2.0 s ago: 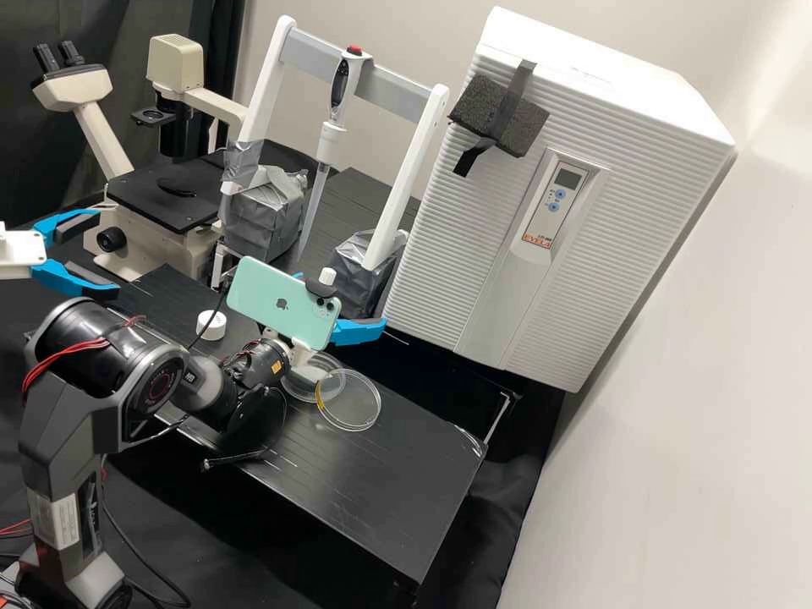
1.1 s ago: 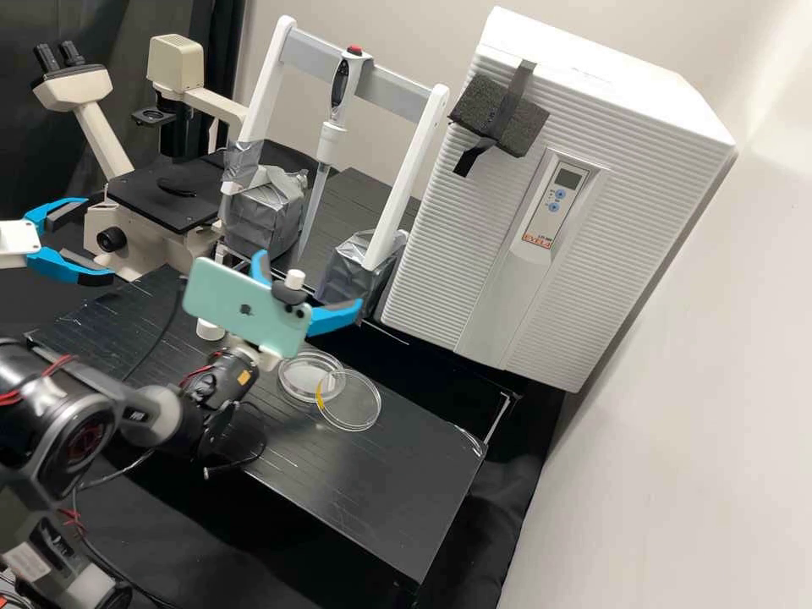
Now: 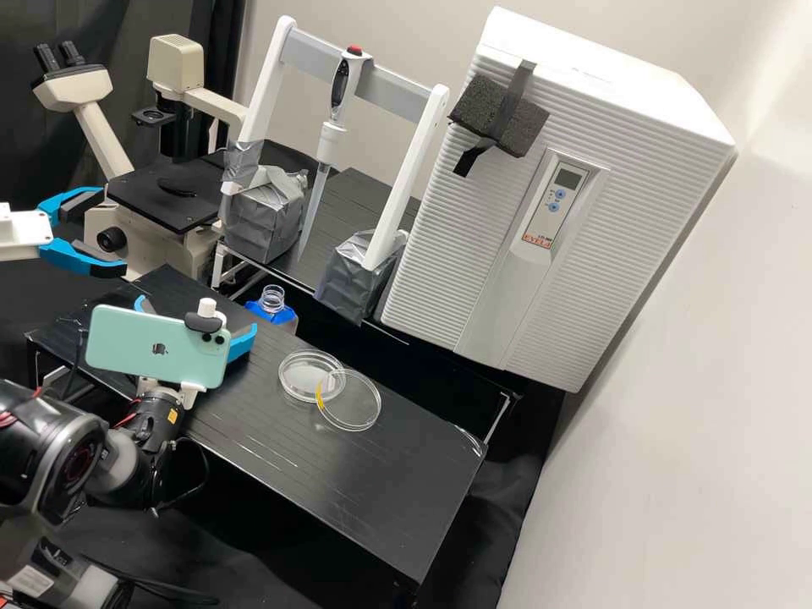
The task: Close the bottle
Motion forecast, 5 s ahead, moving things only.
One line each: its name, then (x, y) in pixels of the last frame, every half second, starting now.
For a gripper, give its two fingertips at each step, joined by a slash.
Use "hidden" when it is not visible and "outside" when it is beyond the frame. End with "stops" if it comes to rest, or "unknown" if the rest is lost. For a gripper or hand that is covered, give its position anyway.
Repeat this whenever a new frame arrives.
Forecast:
white bottle cap: (211, 325) (211, 325) (211, 325) (211, 325) (211, 324) (211, 324) (223, 309) (243, 285) (256, 278) (264, 283) (267, 286)
robot's right gripper: (261, 332)/(133, 303) (225, 323)/(190, 316) (224, 319)/(189, 313) (224, 319)/(189, 313) (228, 320)/(194, 314) (228, 320)/(194, 314) (235, 313)/(201, 307) (265, 275)/(233, 269) (277, 273)/(247, 267) (279, 282)/(249, 275) (284, 283)/(255, 276)

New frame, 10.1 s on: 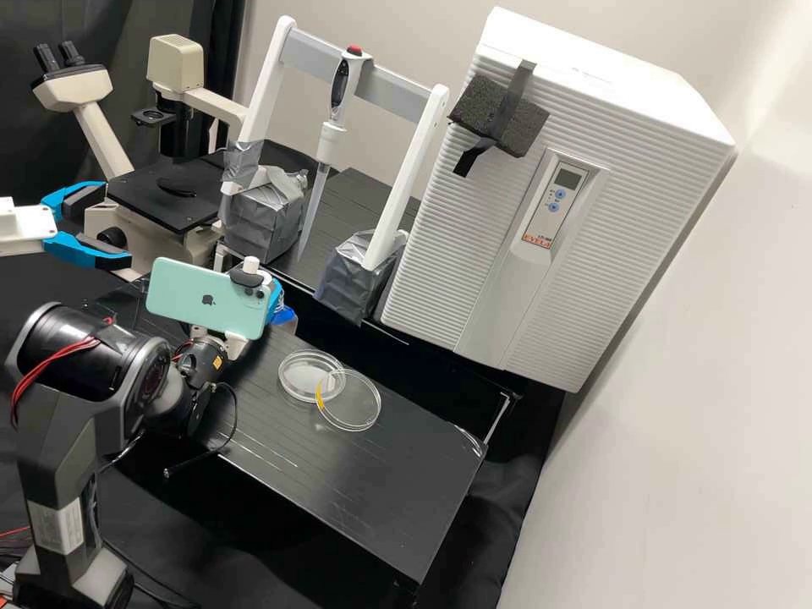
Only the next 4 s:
robot's right gripper: (273, 283)/(244, 274) (280, 286)/(250, 276) (286, 288)/(257, 279) (290, 284)/(261, 275) (285, 296)/(256, 287) (285, 295)/(255, 286) (288, 292)/(259, 283) (322, 310)/(215, 277) (321, 314)/(215, 282)

